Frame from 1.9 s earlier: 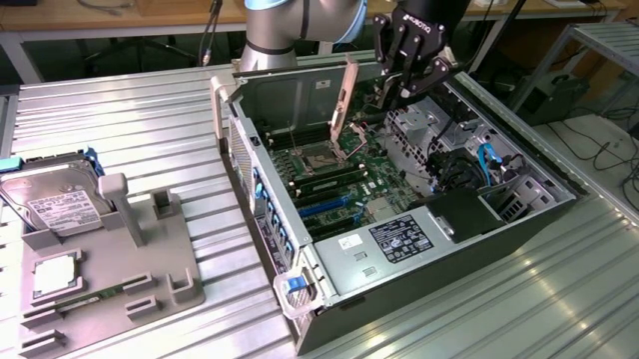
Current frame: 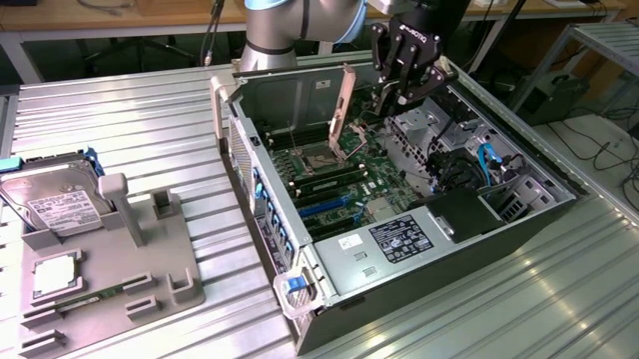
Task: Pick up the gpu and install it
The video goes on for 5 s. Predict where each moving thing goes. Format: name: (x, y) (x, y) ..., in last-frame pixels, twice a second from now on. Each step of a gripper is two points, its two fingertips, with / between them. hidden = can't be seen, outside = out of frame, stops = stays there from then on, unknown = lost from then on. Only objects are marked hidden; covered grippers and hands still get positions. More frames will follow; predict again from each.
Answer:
graphics card with metal bracket: (363, 105) (362, 107) (362, 108) (361, 110) (360, 112) (360, 113) (360, 114) (360, 115) (359, 117) stops
gripper: (385, 104)/(393, 112) (384, 106)/(392, 114) (384, 107)/(392, 115) (383, 109)/(391, 116) (383, 110)/(391, 118) (382, 111)/(390, 119) (382, 112)/(390, 120) stops

